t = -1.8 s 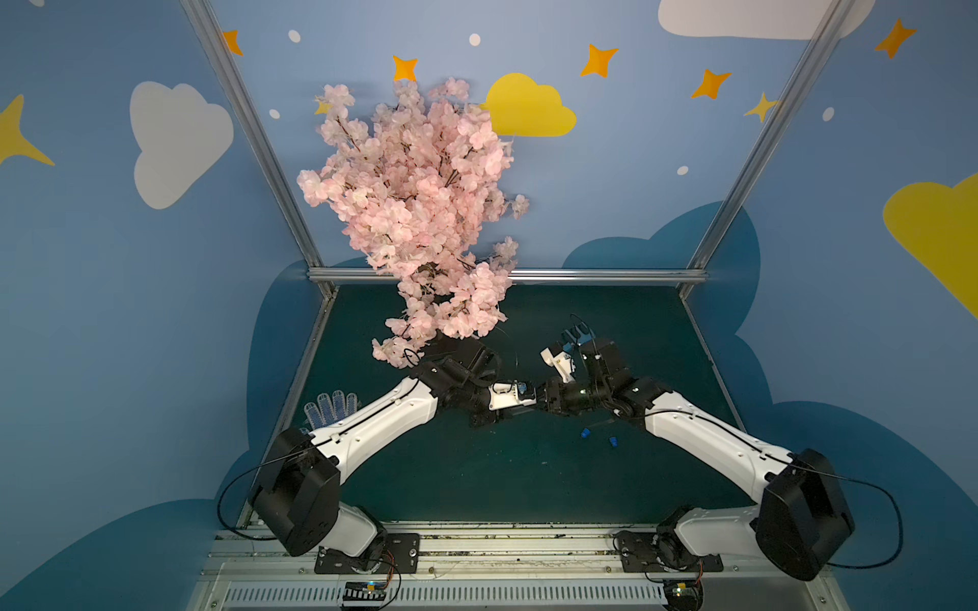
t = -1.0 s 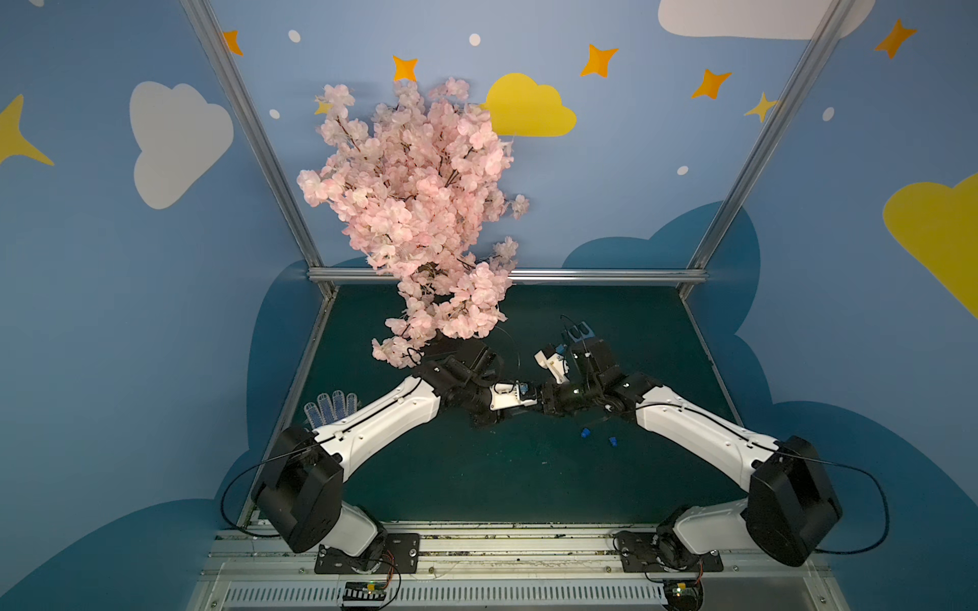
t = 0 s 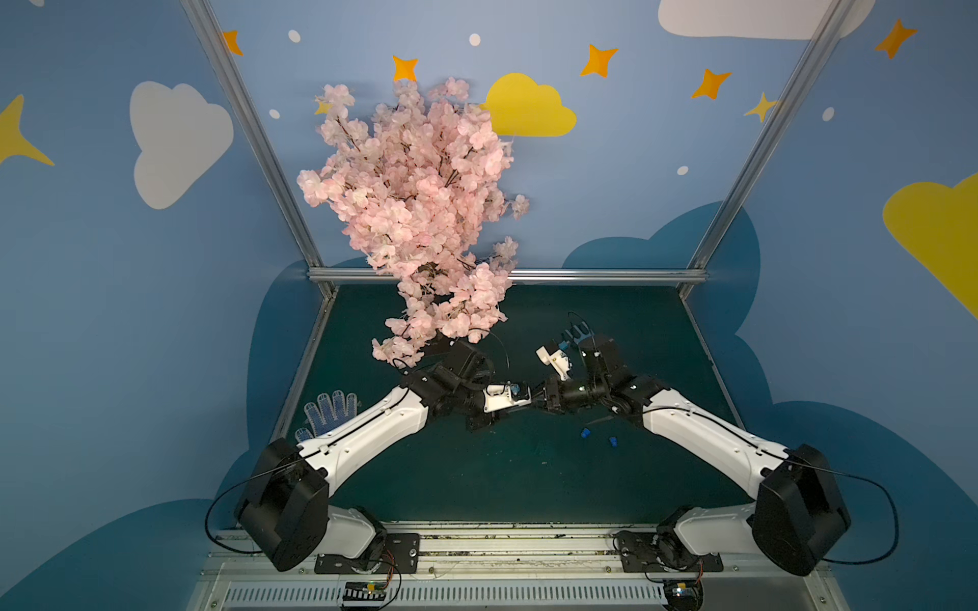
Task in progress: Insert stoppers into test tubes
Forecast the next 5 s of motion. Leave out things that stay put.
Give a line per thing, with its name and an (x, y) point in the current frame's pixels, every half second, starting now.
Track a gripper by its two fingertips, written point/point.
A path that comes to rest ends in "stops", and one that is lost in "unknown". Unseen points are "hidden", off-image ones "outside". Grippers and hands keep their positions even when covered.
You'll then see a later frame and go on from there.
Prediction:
small blue stopper: (585, 434) (585, 434) (585, 434) (585, 434) (585, 434) (585, 434) (585, 434) hidden hidden hidden (552, 443)
left gripper: (507, 414)/(507, 406) (503, 412)/(501, 405) (493, 417)/(492, 409) (489, 417)/(487, 409) stops
right gripper: (530, 394)/(530, 402) (564, 374)/(565, 382) (580, 374)/(583, 383) (585, 407)/(591, 414) (587, 427)/(595, 433) (585, 429)/(593, 435) (583, 431)/(590, 437) (573, 432)/(580, 438) (558, 435)/(564, 441) (554, 437)/(560, 443) (552, 438)/(557, 445)

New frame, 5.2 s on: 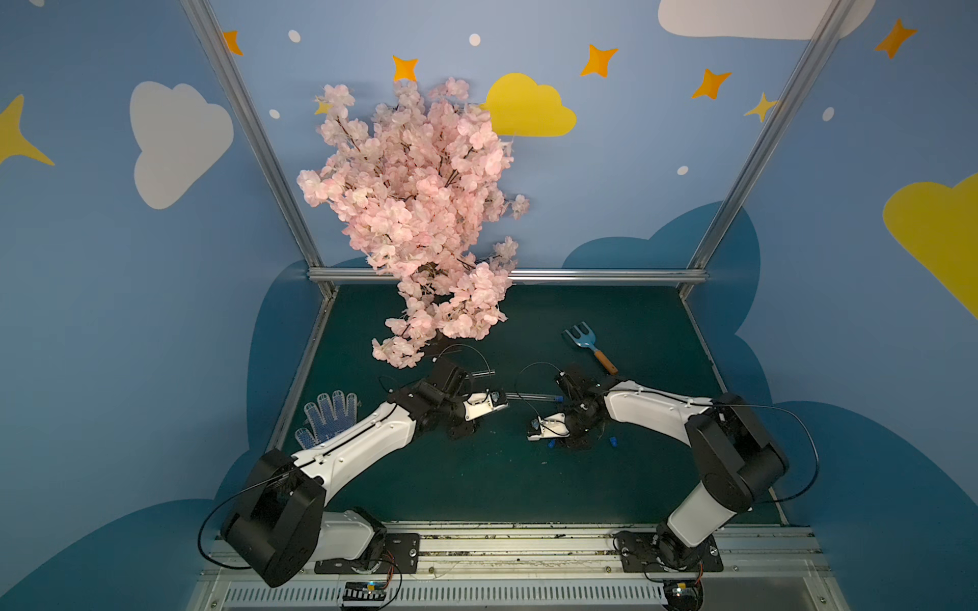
small blue stopper: (552, 443) (552, 447) (553, 448) (553, 448) (553, 448) (551, 449) (549, 445) (546, 437) (540, 427) stops
left gripper: (481, 420)/(480, 412) (481, 420)/(480, 412) (481, 420)/(480, 412) (481, 420)/(480, 412) (481, 420)/(480, 412) (481, 420)/(480, 412) (483, 422)/(482, 415) (487, 428)/(488, 421) (497, 421)/(500, 415) stops
right gripper: (552, 438)/(556, 446) (552, 442)/(557, 450) (553, 443)/(558, 451) (553, 443)/(558, 451) (553, 443)/(556, 451) (551, 444)/(554, 451) (549, 441)/(552, 447) (547, 432)/(549, 439) (542, 424)/(543, 430) stops

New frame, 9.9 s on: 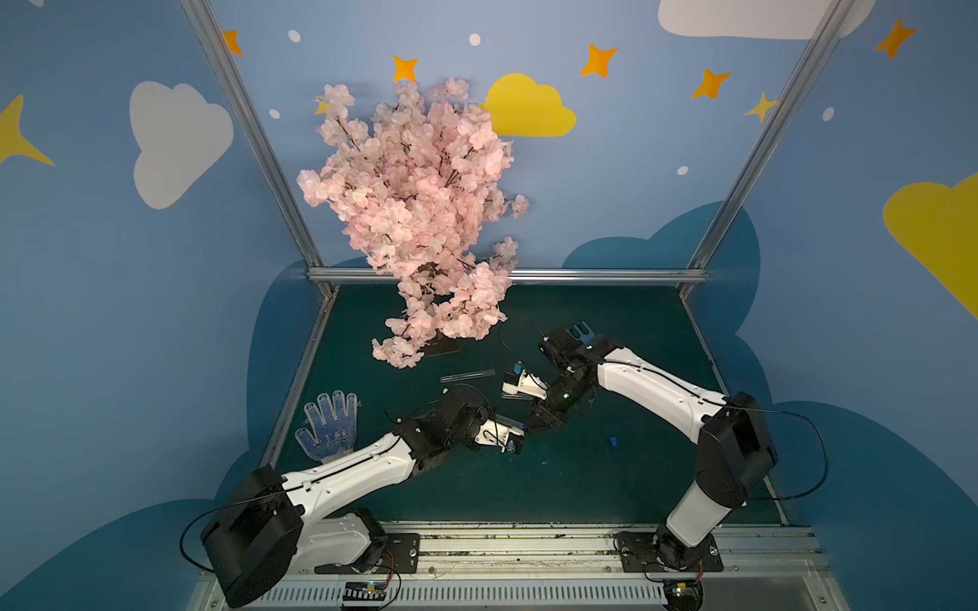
clear test tube: (500, 419) (497, 420) (495, 417) (501, 424) (510, 432) (505, 419) (500, 405) (498, 400) (496, 400) (492, 400) (488, 401)
small blue stopper: (527, 429) (523, 431) (521, 428) (525, 434) (532, 440) (527, 422) (523, 404) (522, 397) (521, 397) (517, 397) (512, 398)
left gripper: (492, 419)/(495, 412) (489, 420)/(492, 412) (487, 418)/(490, 410) (491, 424)/(495, 417) (498, 431)/(500, 424) (493, 421)/(494, 413) (488, 410)/(488, 403) (486, 406)/(486, 399) (484, 406)/(484, 399) stops
right gripper: (526, 426)/(530, 432) (521, 428)/(526, 434) (520, 425)/(525, 431) (512, 411)/(517, 418) (505, 395)/(510, 403) (516, 393)/(519, 401) (526, 392)/(528, 399) (531, 389)/(534, 397) (530, 389)/(534, 396) (527, 390)/(529, 398) (522, 391)/(523, 399)

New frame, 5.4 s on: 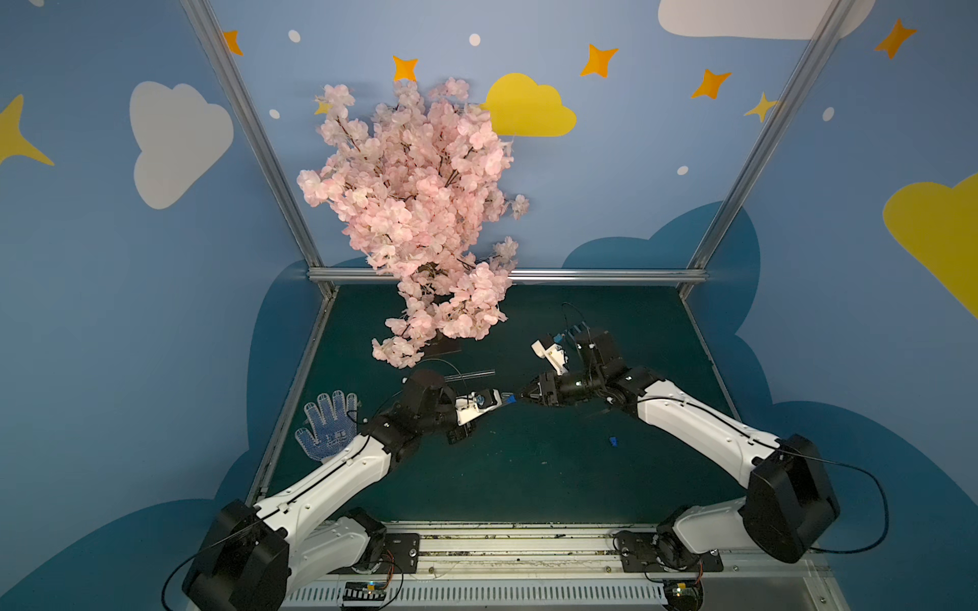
clear test tube: (486, 402) (504, 406) (524, 405) (536, 417) stops
small blue stopper: (509, 399) (527, 401) (549, 402) (562, 418) stops
left gripper: (475, 408)/(475, 400) (492, 412)/(490, 404) (511, 412)/(511, 404) (525, 421)/(525, 413) (524, 419)/(524, 409) (526, 419)/(526, 408) (526, 420)/(526, 408) (519, 418)/(518, 406) (506, 413)/(502, 402) (498, 408)/(494, 397) (491, 398)/(486, 387)
right gripper: (518, 391)/(520, 399) (565, 363)/(570, 371) (594, 362)/(597, 371) (597, 370)/(601, 380) (598, 376)/(601, 385) (599, 379)/(602, 388) (600, 381)/(603, 390) (601, 383)/(604, 392) (602, 385)/(604, 393) (613, 395)/(614, 402) (620, 427)/(621, 433)

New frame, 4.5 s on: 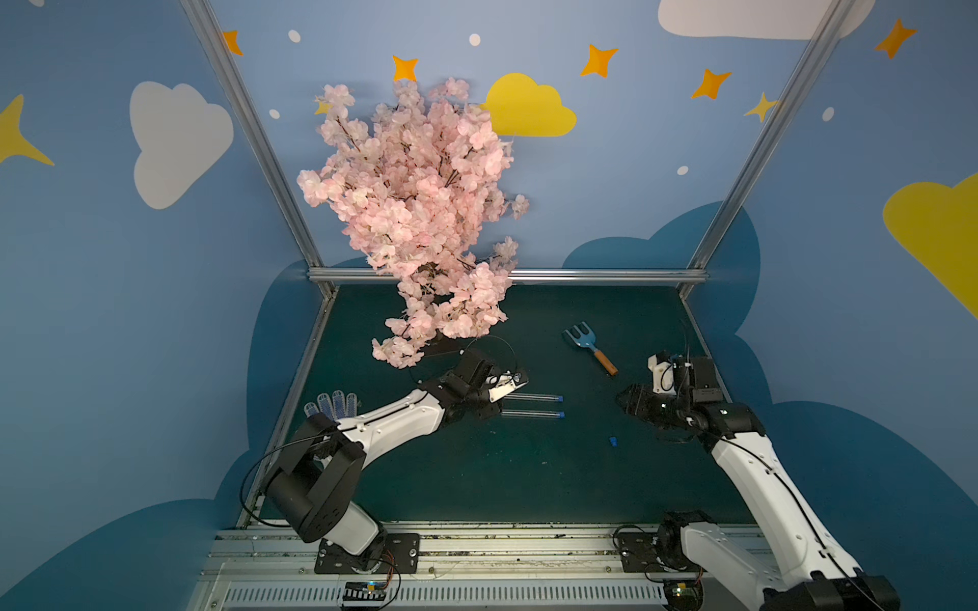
clear test tube: hidden hidden hidden (468, 376) (468, 376) (468, 377) (472, 384) (483, 391) (497, 393) stops
left gripper: (498, 408)/(494, 397) (491, 397)/(486, 386) (480, 390)/(475, 379) (472, 380)/(471, 370) (465, 380)/(463, 371) (465, 382)/(463, 374) (467, 390)/(466, 382) (475, 399)/(472, 391) (489, 400)/(487, 393) stops
right gripper: (614, 396)/(616, 403) (620, 429)/(622, 435) (619, 426)/(620, 432) (619, 425)/(620, 431) (620, 423)/(622, 429) (620, 422)/(622, 428) (597, 413)/(598, 419) (561, 393)/(562, 399) (529, 382)/(530, 388) (516, 383)/(518, 390) (514, 384)/(516, 390)

